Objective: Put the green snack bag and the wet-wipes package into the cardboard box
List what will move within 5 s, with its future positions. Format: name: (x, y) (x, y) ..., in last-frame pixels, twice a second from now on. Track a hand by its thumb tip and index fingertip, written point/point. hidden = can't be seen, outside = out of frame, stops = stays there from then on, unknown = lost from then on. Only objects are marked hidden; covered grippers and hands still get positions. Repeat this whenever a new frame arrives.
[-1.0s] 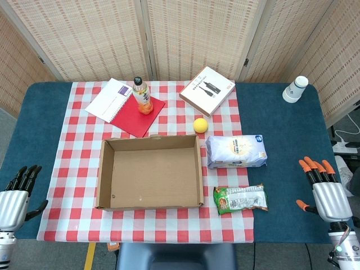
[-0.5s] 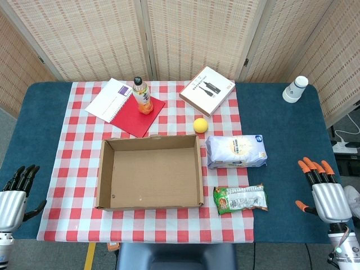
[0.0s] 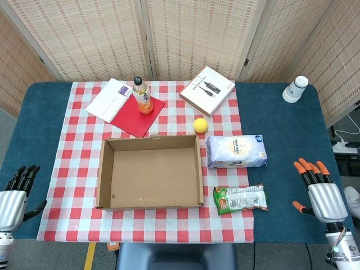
green snack bag: (240, 199) (240, 199) (240, 199) (240, 199) (240, 200) (241, 199) (231, 188) (200, 170) (165, 165) (155, 171) (164, 169)
right robot hand: (293, 202)/(294, 163) (272, 213)/(264, 179) (259, 213)/(248, 181) (249, 211)/(239, 182) (245, 210)/(238, 186) (248, 208)/(243, 189) (241, 198)/(234, 179) (214, 179)/(203, 159) (177, 174)/(166, 156) (162, 174)/(150, 153) (188, 165)/(166, 131)

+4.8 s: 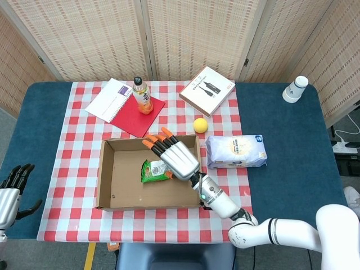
pale lavender wet-wipes package: (236, 151) (236, 151) (236, 151) (236, 151) (236, 151) (236, 151) (235, 152) (237, 139) (201, 139) (155, 160) (152, 175)
right robot hand: (166, 173)/(143, 141) (220, 152)/(202, 115) (243, 160)/(228, 124) (242, 163)/(228, 128) (241, 165)/(228, 132) (241, 166)/(228, 134) (241, 164)/(230, 140) (243, 154)/(233, 126) (210, 155)/(195, 125) (169, 174)/(148, 146) (164, 178)/(137, 146)

